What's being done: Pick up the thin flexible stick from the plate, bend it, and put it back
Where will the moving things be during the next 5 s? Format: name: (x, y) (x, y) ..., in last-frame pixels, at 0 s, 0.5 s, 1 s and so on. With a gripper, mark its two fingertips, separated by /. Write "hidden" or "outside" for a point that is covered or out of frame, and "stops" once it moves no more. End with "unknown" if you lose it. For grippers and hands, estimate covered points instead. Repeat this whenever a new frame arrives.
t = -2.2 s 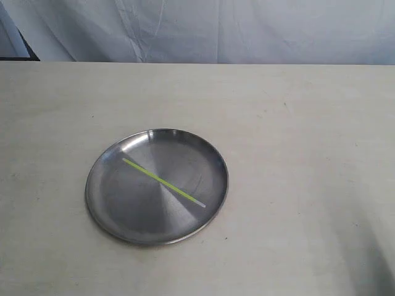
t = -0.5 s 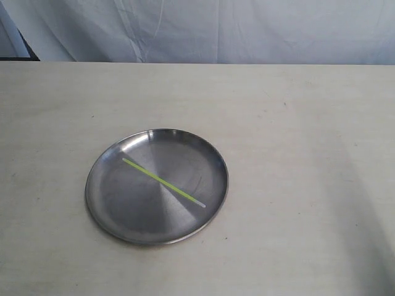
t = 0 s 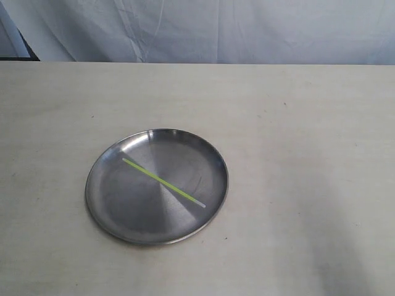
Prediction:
thin yellow-green glow stick: (164, 183) (164, 183) (164, 183) (164, 183) (164, 183) (164, 183) (164, 183) (164, 183) (164, 183) (169, 180) (176, 176)
robot's right gripper: outside outside outside/(276, 24) (225, 55)/(227, 55) (157, 118)/(171, 117) (225, 91)/(240, 82) (219, 187)/(231, 180) (180, 205)/(197, 187) (177, 207)/(193, 191) (192, 200)/(194, 198) (199, 197)/(201, 195)

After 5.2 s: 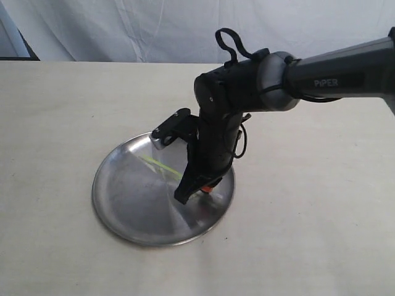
thin yellow-green glow stick: (178, 175) (170, 158) (156, 149) (144, 145) (135, 144) (126, 142) (107, 149) (97, 152) (95, 152) (96, 150) (98, 145)
robot's left gripper: outside outside outside outside outside (3, 144)/outside (53, 136)/(51, 102) (71, 116)/(71, 102) (72, 110)/(72, 109) (73, 107)/(73, 106) (74, 106)/(74, 104)
robot's right gripper: (202, 193)/(203, 191) (195, 176)/(196, 174) (176, 166)/(177, 165) (171, 169)/(173, 168) (163, 171)/(165, 169) (159, 166)/(160, 165) (145, 168)/(147, 167) (132, 180)/(133, 178) (131, 182)/(138, 174) (118, 186)/(142, 162) (121, 177)/(124, 175)

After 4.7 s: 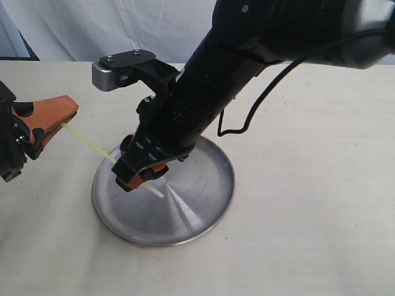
thin yellow-green glow stick: (97, 149) (99, 142) (108, 111) (113, 117) (116, 124) (119, 127) (125, 128) (131, 125) (133, 122) (130, 114) (125, 105)
robot's left gripper: (73, 106)/(73, 105) (76, 105)/(76, 104) (99, 103)/(100, 102) (103, 117)/(103, 116) (111, 139)/(112, 138) (114, 143)/(115, 143) (128, 146)/(129, 146) (138, 144)/(139, 143) (143, 139)/(144, 138) (141, 136)/(142, 135) (136, 126)/(137, 126)
robot's right gripper: (118, 185)/(139, 166) (121, 175)/(123, 173) (126, 130)/(129, 129) (126, 127)/(129, 126) (126, 132)/(129, 131) (120, 130)/(123, 130) (123, 133)/(126, 132) (128, 125)/(132, 125) (127, 122)/(130, 121) (121, 114)/(124, 113) (112, 100)/(115, 100)

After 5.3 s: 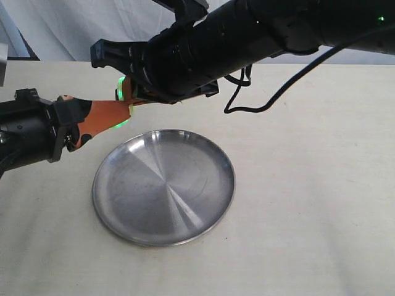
thin yellow-green glow stick: (123, 100) (119, 93) (116, 89) (99, 79) (116, 92) (143, 111) (170, 130) (177, 158) (177, 171) stops
robot's left gripper: (133, 122)/(134, 122) (131, 117)/(132, 116) (128, 112)/(129, 111) (135, 130)/(138, 128) (136, 182)/(153, 180) (124, 176)/(142, 175) (63, 123)/(84, 117) (54, 117)/(74, 112) (56, 118)/(75, 112) (53, 106)/(54, 106) (44, 98)/(44, 98)
robot's right gripper: (109, 94)/(112, 94) (104, 86)/(108, 87) (102, 78)/(105, 79) (107, 88)/(110, 88) (102, 61)/(106, 62) (204, 72)/(206, 72) (197, 155)/(200, 155) (192, 173)/(194, 173) (183, 174)/(206, 174) (227, 135)/(227, 135) (295, 94)/(295, 93)

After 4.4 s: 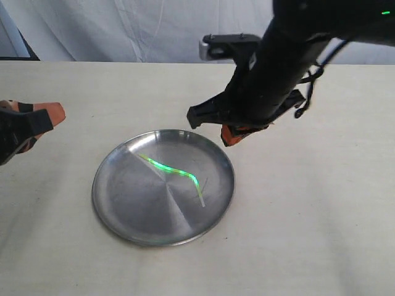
robot's left gripper: (60, 112)/(61, 111) (44, 98)/(44, 98) (44, 98)/(44, 98) (44, 99)/(44, 98) (44, 99)/(44, 98) (38, 93)/(38, 93) outside outside outside stops
robot's right gripper: (223, 144)/(223, 144) (282, 105)/(283, 105) outside outside outside stops

